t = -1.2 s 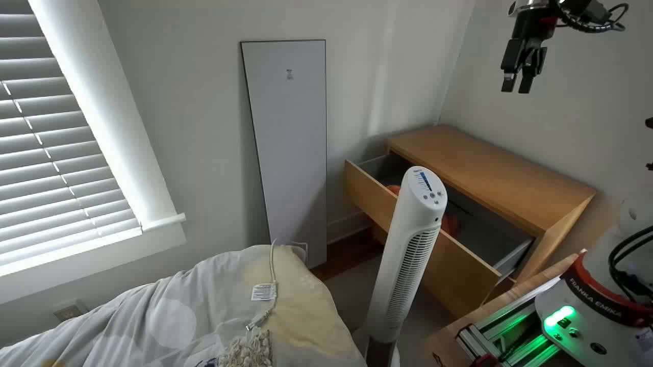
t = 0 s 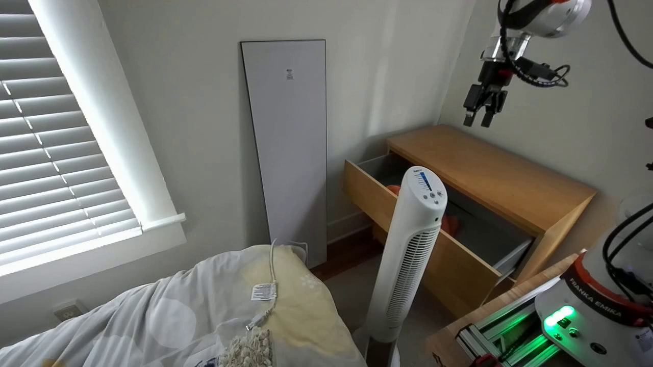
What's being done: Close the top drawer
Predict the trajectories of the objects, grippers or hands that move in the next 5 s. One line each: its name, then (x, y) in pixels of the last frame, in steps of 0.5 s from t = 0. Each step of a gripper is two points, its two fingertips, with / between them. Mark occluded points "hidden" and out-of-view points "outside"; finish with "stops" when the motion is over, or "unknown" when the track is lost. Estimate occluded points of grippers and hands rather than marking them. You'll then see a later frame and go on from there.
gripper: (485, 126)/(469, 126) (468, 156)/(451, 156) (464, 172)/(444, 172) (463, 170)/(443, 170) (445, 187)/(429, 188) (424, 204)/(419, 203) (419, 214)/(419, 214) (419, 220)/(418, 220) (418, 220)/(418, 220) (424, 217)/(424, 217) (446, 203)/(446, 203)

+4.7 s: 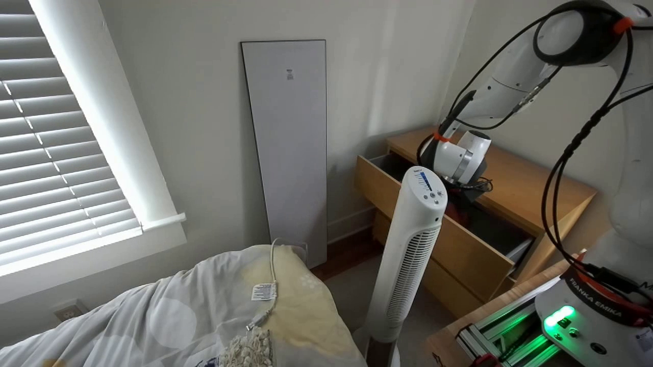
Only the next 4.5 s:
wooden drawer: (447, 216) (452, 213) (455, 211) (455, 211) (456, 211) stops
gripper: (431, 213)/(431, 213) (452, 198)/(452, 199) (459, 197)/(459, 197) (456, 202)/(456, 202) (461, 198)/(461, 198) (463, 197)/(463, 197) (455, 199)/(455, 199) (447, 177)/(447, 177) (447, 154)/(447, 154) (469, 144)/(461, 144)

